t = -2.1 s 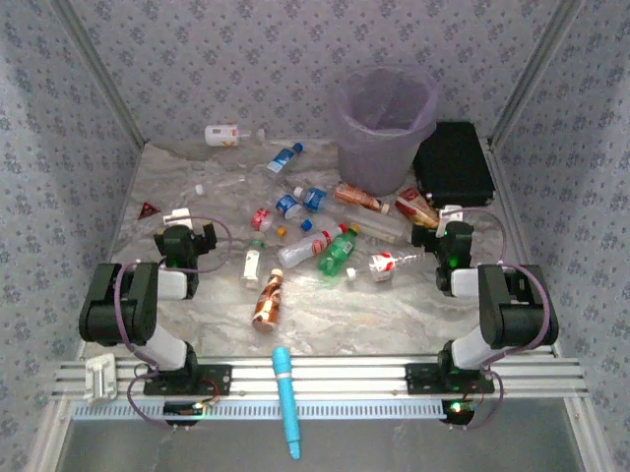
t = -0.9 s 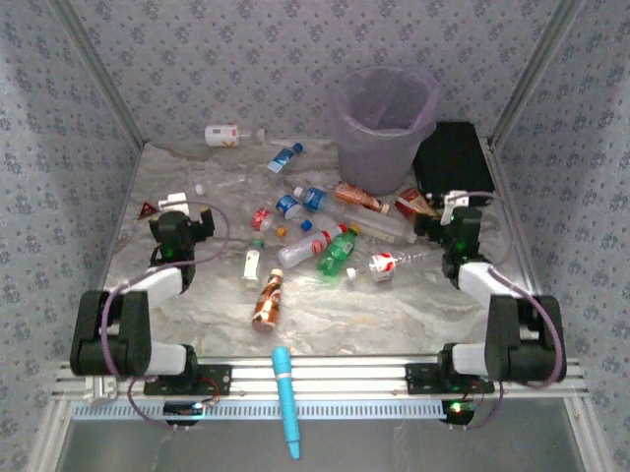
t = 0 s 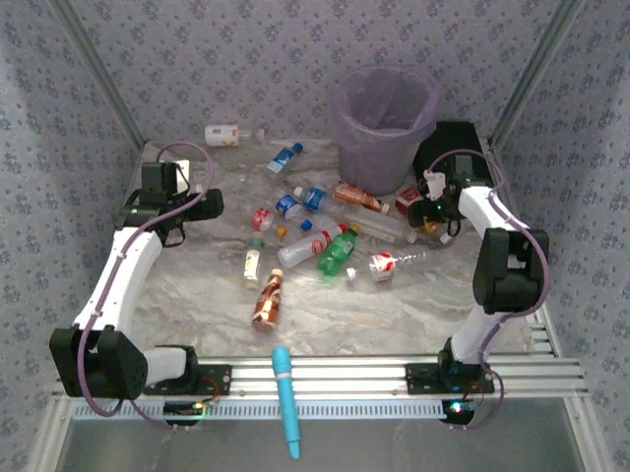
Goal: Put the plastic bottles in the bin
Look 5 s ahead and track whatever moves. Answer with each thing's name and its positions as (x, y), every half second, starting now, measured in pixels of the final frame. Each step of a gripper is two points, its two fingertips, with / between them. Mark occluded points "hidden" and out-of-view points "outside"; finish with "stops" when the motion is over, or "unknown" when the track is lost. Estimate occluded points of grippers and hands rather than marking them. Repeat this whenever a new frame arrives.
red and gold labelled bottle: (421, 212) (418, 211) (421, 182) (423, 152) (406, 106) (385, 90) (380, 112) (383, 123) (391, 127) hidden (387, 181)
bin with purple liner: (383, 129) (383, 129) (383, 129) (383, 129) (383, 129) (383, 129) (386, 136) (389, 154) stops
brown coffee bottle: (359, 198) (360, 198) (360, 198) (360, 198) (360, 198) (360, 198) (358, 201) (350, 214) stops
white-capped bottle with blue label: (321, 203) (319, 203) (319, 203) (318, 203) (318, 204) (318, 204) (316, 205) (309, 210) stops
green soda bottle: (338, 252) (338, 252) (338, 252) (338, 252) (338, 252) (337, 252) (336, 255) (335, 268) stops
tall clear square bottle: (379, 226) (376, 225) (376, 225) (375, 225) (375, 225) (375, 226) (375, 229) (374, 238) stops
robot's left gripper: (178, 205)/(215, 200) (179, 207)/(215, 202) (178, 206)/(215, 202) (183, 210)/(218, 204) (217, 242)/(250, 237) (216, 261)/(249, 255) (217, 260)/(251, 255) (218, 256)/(252, 252) (221, 251)/(255, 249) (221, 264)/(255, 262) (226, 265)/(259, 264)
robot's right gripper: (414, 219)/(443, 214) (410, 221)/(436, 216) (415, 214)/(435, 210) (424, 174)/(448, 170) (395, 110)/(417, 105) (377, 100)/(397, 98) (377, 125)/(397, 122) (378, 133)/(399, 128) (386, 135)/(406, 130) (381, 152)/(408, 143) (386, 139)/(416, 130)

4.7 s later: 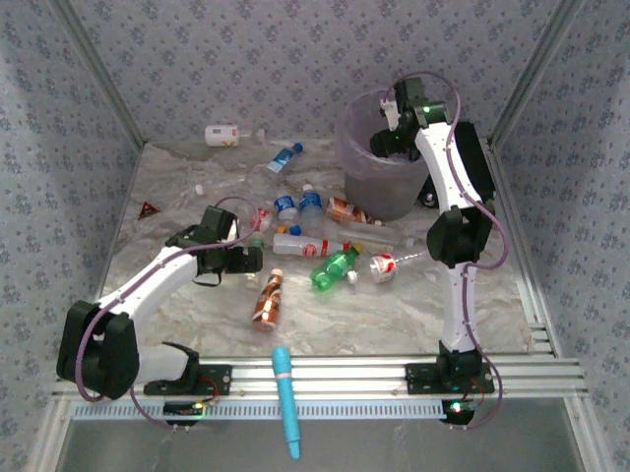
clear bottle with cream label: (253, 265) (253, 265) hidden hidden hidden (303, 192) (326, 168) (350, 144) (369, 129) hidden hidden
robot's left gripper: (222, 264)/(256, 262) (231, 266)/(263, 266) (239, 273)/(259, 273) (243, 235)/(261, 236) (277, 217)/(291, 222) (288, 217)/(301, 223) (289, 214)/(301, 220) (272, 214)/(297, 220) (243, 247)/(272, 244) (238, 252)/(264, 246) (222, 232)/(246, 217)
robot's right gripper: (381, 152)/(408, 143) (397, 127)/(432, 117) (374, 181)/(407, 175) (340, 204)/(368, 198) (292, 199)/(314, 197) (290, 184)/(303, 182) (295, 179)/(303, 178) (340, 132)/(350, 130) (382, 93)/(394, 93) (370, 142)/(381, 141) (365, 157)/(386, 154)

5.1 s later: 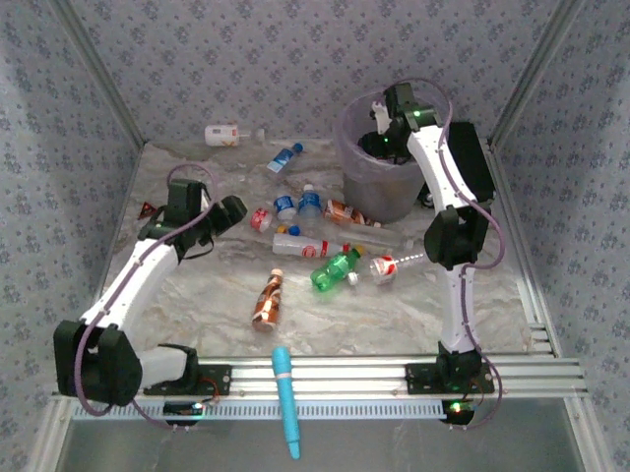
clear bottle with white label: (233, 136) (233, 136) (233, 136) (233, 136) (234, 136) (233, 147) (252, 150) (301, 190) (306, 187) (317, 175) (354, 130)
robot's left gripper: (218, 227)/(241, 210) (204, 173)/(217, 148) (215, 161)/(218, 136) (220, 148)/(218, 125) (220, 145)/(219, 133) (217, 153)/(216, 140) (234, 152)/(238, 142) (285, 182)/(290, 176) (292, 181)/(297, 175) (295, 175)/(302, 165) (268, 187)/(287, 172)
robot's right gripper: (365, 155)/(388, 152) (391, 118)/(421, 115) (398, 154)/(428, 151) (403, 170)/(434, 167) (411, 169)/(443, 166) (401, 172)/(432, 167) (327, 190)/(353, 172) (298, 205)/(321, 188) (302, 198)/(319, 186) (309, 185)/(320, 179) (353, 137)/(367, 132)

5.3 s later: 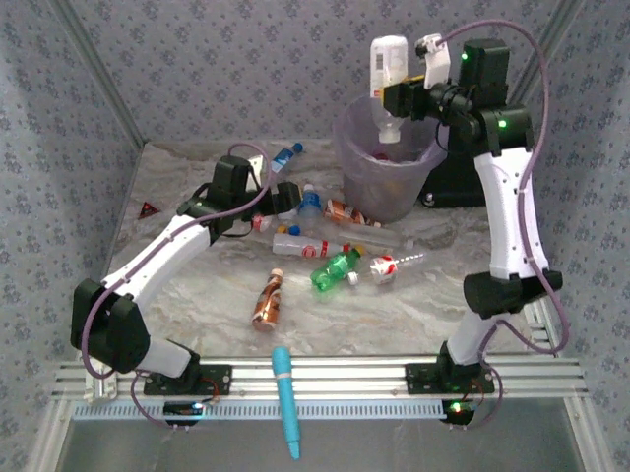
clear bottle with white label: (389, 87) (384, 121) (381, 147) hidden (376, 165) (376, 165) (376, 165) (376, 165) (376, 165) hidden hidden
blue-capped bottle with light blue label: (282, 161) (282, 161) (282, 161) (282, 161) (282, 161) (282, 161) (281, 161) (280, 160) (278, 139) (286, 182) (294, 184)
robot's left gripper: (268, 201)/(296, 194) (256, 210)/(287, 208) (259, 194)/(291, 197) (249, 173)/(280, 175) (258, 158)/(288, 163) (256, 165)/(283, 167) (263, 173)/(285, 175) (267, 171)/(282, 172) (265, 159)/(279, 158) (275, 200)/(287, 202) (283, 200)/(295, 203)
robot's right gripper: (384, 93)/(401, 88) (380, 123)/(395, 122) (376, 163)/(391, 160) (373, 165)/(398, 161) (398, 124)/(430, 116) (407, 172)/(440, 165) (408, 184)/(442, 177) (413, 188)/(447, 181) (375, 175)/(403, 171) (303, 165)/(333, 166) (285, 170)/(310, 172)

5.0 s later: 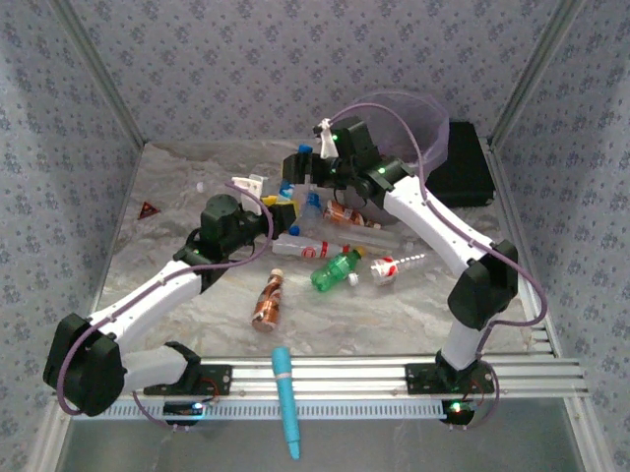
blue-capped bottle with light blue label: (294, 184) (293, 184) (332, 145) (380, 122) (396, 130) (397, 143) (397, 156) (398, 161) stops
robot's left gripper: (283, 200)/(295, 203) (281, 200)/(297, 204) (259, 214)/(290, 214) (242, 241)/(274, 232) (237, 244)/(270, 234) (233, 245)/(265, 234) (221, 244)/(248, 226) (212, 229)/(229, 203) (207, 210)/(212, 181) (209, 199)/(207, 177) (209, 194)/(208, 182)
robot's right gripper: (285, 170)/(310, 172) (287, 167)/(303, 169) (317, 137)/(335, 133) (381, 99)/(400, 96) (386, 129)/(404, 125) (389, 153)/(409, 146) (385, 150)/(412, 141) (396, 117)/(429, 108) (398, 139)/(431, 133) (405, 141)/(438, 134) (407, 141)/(442, 134)

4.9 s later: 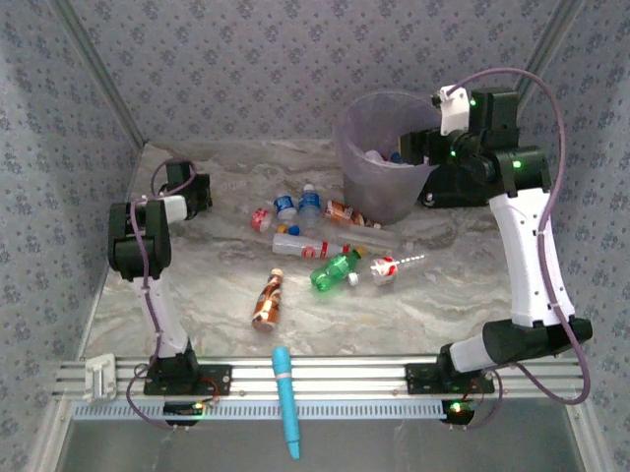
clear unlabelled bottle with white cap: (225, 188) (232, 172) (267, 185) (294, 218) (304, 211) (337, 172) (371, 133) (398, 102) hidden hidden hidden
robot's left gripper: (209, 195)/(208, 182) (209, 176)/(209, 168) (242, 177)/(246, 172) (273, 207)/(277, 203) (276, 203)/(280, 200) (275, 202)/(284, 192) (253, 205)/(269, 193) (250, 252)/(275, 246) (248, 277)/(276, 275) (245, 285)/(273, 285) (245, 290)/(273, 290)
robot's right gripper: (407, 141)/(441, 133) (384, 155)/(416, 143) (311, 196)/(335, 176) (290, 219)/(311, 203) (289, 224)/(302, 215) (294, 217)/(301, 213) (327, 153)/(336, 149) (396, 106)/(407, 106) (378, 146)/(386, 145) (367, 163)/(385, 161) (372, 156)/(394, 153)

